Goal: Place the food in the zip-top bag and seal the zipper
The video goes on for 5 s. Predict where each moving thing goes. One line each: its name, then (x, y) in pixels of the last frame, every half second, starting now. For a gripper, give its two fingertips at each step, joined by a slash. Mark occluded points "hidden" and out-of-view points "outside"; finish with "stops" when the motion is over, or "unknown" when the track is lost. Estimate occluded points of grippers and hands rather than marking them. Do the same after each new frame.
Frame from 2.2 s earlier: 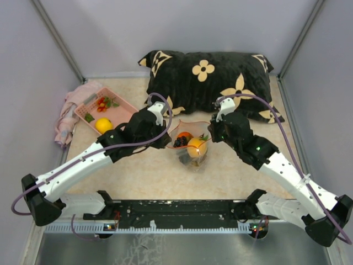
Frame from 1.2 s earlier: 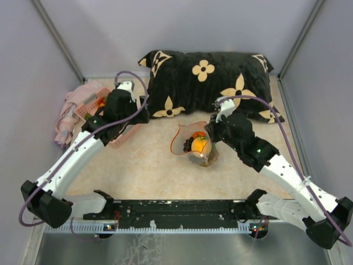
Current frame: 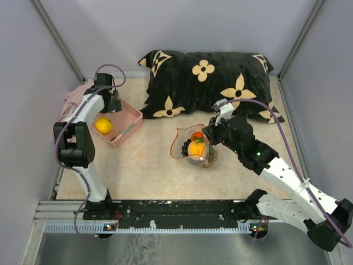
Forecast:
yellow lemon: (103, 126) (106, 125) (112, 123) (117, 119) (129, 119) (150, 126) (178, 138) (191, 139) (189, 134) (185, 127) (186, 128)
large yellow-orange fruit: (197, 150) (196, 150) (196, 151) (196, 151) (195, 151) (195, 151) (196, 152) (196, 152) (196, 151) (190, 150) (190, 152)
brown longan bunch with leaf: (210, 157) (210, 157) (210, 157) (210, 157) (211, 156) (211, 156) (211, 156) (211, 156) (210, 157) (200, 160) (202, 162)
robot's left gripper: (97, 115)/(114, 112) (98, 126)/(115, 122) (104, 128)/(120, 125) (108, 119)/(124, 116) (122, 121)/(138, 119) (146, 131)/(160, 133) (175, 140)/(185, 148) (188, 140)/(199, 148) (183, 134)/(198, 140) (180, 128)/(196, 130) (181, 131)/(197, 132)
robot's right gripper: (203, 129)/(203, 129) (203, 129)/(204, 129) (203, 129)/(203, 129) (202, 129)/(203, 129) (202, 128)/(202, 128) (201, 128)/(202, 128) (202, 129)/(202, 129) (200, 130)/(201, 130) (198, 132)/(198, 132) (195, 134)/(195, 133) (194, 134)/(194, 134)

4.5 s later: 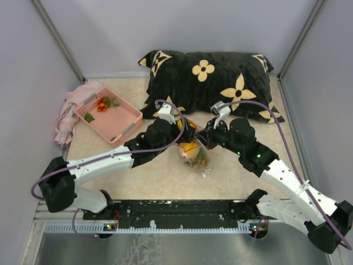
clear zip-top bag with orange zipper: (194, 148) (196, 149) (196, 150) (197, 149) (199, 149) (200, 149) (199, 149) (198, 148) (198, 147) (199, 143) (200, 139)
yellow lemon: (185, 126) (186, 129) (185, 131) (189, 131) (192, 132) (192, 133) (191, 135) (191, 135) (192, 135) (197, 133) (202, 130)
large yellow-orange fruit: (189, 150) (190, 152) (190, 152) (192, 152) (194, 152) (195, 153) (196, 154) (196, 154) (197, 154) (202, 153) (207, 151)
brown longan bunch with leaf: (200, 160) (202, 162) (204, 162) (205, 162) (206, 162) (209, 162) (211, 161) (211, 161) (211, 161) hidden hidden
robot's left gripper: (180, 128)/(196, 129) (181, 131)/(197, 132) (177, 130)/(195, 131) (175, 131)/(192, 132) (184, 137)/(199, 140) (181, 135)/(198, 138) (168, 137)/(185, 140) (168, 141)/(176, 142) (176, 139)/(176, 139) (181, 134)/(181, 134) (180, 133)/(180, 133)
robot's right gripper: (195, 134)/(195, 134) (194, 134)/(194, 134) (196, 134)/(196, 133) (200, 132)/(200, 132) (198, 132)/(198, 132) (198, 132)/(199, 132) (200, 131)/(200, 131) (200, 131)/(200, 131) (206, 131)/(206, 131) (219, 131)/(219, 131) (218, 125)/(218, 124)

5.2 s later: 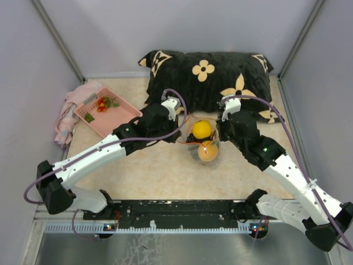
clear zip-top bag with orange zipper: (200, 139) (204, 142) (206, 144) (207, 145) (207, 145) (205, 145) (204, 145) stops
yellow lemon: (202, 130) (199, 135) (197, 139) (198, 140) (198, 142) (197, 143) (195, 145) stops
red berry bunch with green leaves: (106, 103) (106, 103) (106, 103) (106, 103) (106, 103) (107, 104) (108, 104) (109, 103) (110, 103) (112, 107) (112, 112)
pink plastic basket: (109, 116) (109, 116) (109, 116) (109, 116) (109, 116) (109, 116) (110, 116) (112, 115) (112, 116) (115, 118) (116, 118)
large yellow-orange fruit: (207, 151) (212, 151) (216, 151) (216, 151) (217, 151) (215, 153) (213, 154) (213, 154) (213, 154) (213, 152) (212, 151)
dark grape bunch: (197, 139) (199, 146) (200, 152) (201, 153) (201, 154) (199, 154) stops
loose green leaf: (89, 118) (89, 118) (89, 118) (89, 118) (89, 118) hidden hidden hidden hidden (98, 115) (98, 115)
robot's left gripper: (179, 133)/(181, 133) (167, 123)/(178, 126) (136, 107)/(152, 106) (108, 102)/(122, 94) (96, 100)/(111, 94) (97, 94)/(111, 98) (104, 97)/(114, 104) (110, 101)/(112, 103) (112, 100)/(112, 100) (112, 99)/(112, 99) (117, 118)/(117, 118)
robot's right gripper: (217, 125)/(218, 125) (215, 124)/(215, 124) (214, 124)/(214, 124) (214, 124)/(214, 124) (211, 124)/(211, 124) (208, 126)/(208, 126) stops

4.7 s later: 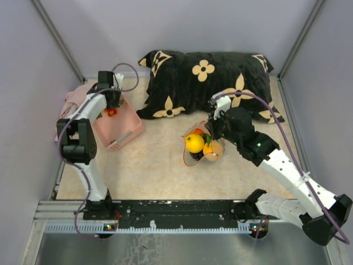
yellow lemon: (194, 142) (194, 142) (194, 142) (194, 142) (192, 143) (191, 143) (190, 145) stops
red berry bunch with green leaves: (113, 109) (111, 113) (128, 111) (145, 111) (163, 123) (184, 137) (198, 140) (198, 135) (199, 138) stops
large yellow-orange fruit: (212, 151) (212, 151) (212, 151) (212, 151) (210, 151) (209, 151) (208, 153) (206, 153) (204, 154) (199, 155) (206, 153)
brown longan bunch with leaf: hidden hidden hidden hidden (216, 144) (215, 145) (214, 146) (213, 147) (212, 148) (209, 152) (213, 148)
robot's left gripper: (115, 105)/(115, 105) (116, 113)/(116, 113) (120, 102)/(120, 102) (141, 109)/(141, 109) (160, 121)/(160, 121) (182, 138)/(182, 138) (196, 139)/(196, 139) (197, 136)/(197, 136) (199, 136)/(199, 136) (193, 133)/(198, 136) (183, 132)/(192, 139)

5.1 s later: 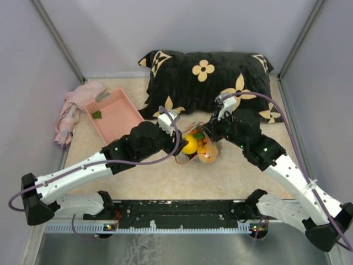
clear zip-top bag with orange zipper: (199, 144) (195, 144) (190, 144) (186, 143) (184, 142) (183, 141) (182, 141) (180, 140) stops
yellow lemon: (189, 145) (185, 144) (181, 143) (177, 142) (176, 142) (174, 141) (173, 141) (171, 142) stops
red berry bunch with green leaves: (200, 138) (197, 137) (194, 137) (191, 136) (189, 135) (188, 134) (187, 134) (185, 133) stops
large yellow-orange fruit: (207, 153) (203, 154) (199, 154) (195, 155) (193, 154) (192, 153) (191, 153) (190, 151) stops
dark grape bunch: (192, 153) (188, 154) (185, 154) (181, 155) (181, 155) (180, 155) (179, 155) (178, 155) stops
robot's left gripper: (179, 135)/(188, 142) (173, 146)/(178, 149) (173, 147)/(173, 147) (167, 143)/(167, 143) (167, 140)/(167, 140) (166, 140)/(166, 140) (166, 140)/(166, 140) (166, 140)/(166, 140) (165, 140)/(165, 140) stops
robot's right gripper: (201, 126)/(202, 126) (200, 125)/(201, 125) (198, 124)/(200, 123) (203, 134)/(209, 130) (202, 155)/(206, 149) (198, 152)/(200, 148) (199, 148)/(201, 144) (200, 145)/(200, 144) (199, 145)/(201, 141) (196, 147)/(198, 142) (197, 144)/(197, 144)

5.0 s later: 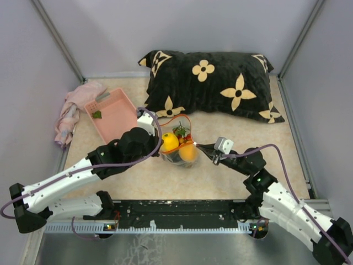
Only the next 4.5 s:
yellow lemon: (169, 142) (169, 144) (167, 144) (167, 144) (167, 144) (165, 145) (164, 148) stops
robot's left gripper: (163, 141)/(163, 141) (161, 140)/(161, 140) (161, 140)/(161, 140) (161, 141)/(161, 141) (162, 141)/(162, 141) (160, 139)/(162, 140) (173, 127)/(182, 141) (198, 142)/(199, 155) (197, 141)/(197, 150) (196, 145)/(196, 149)

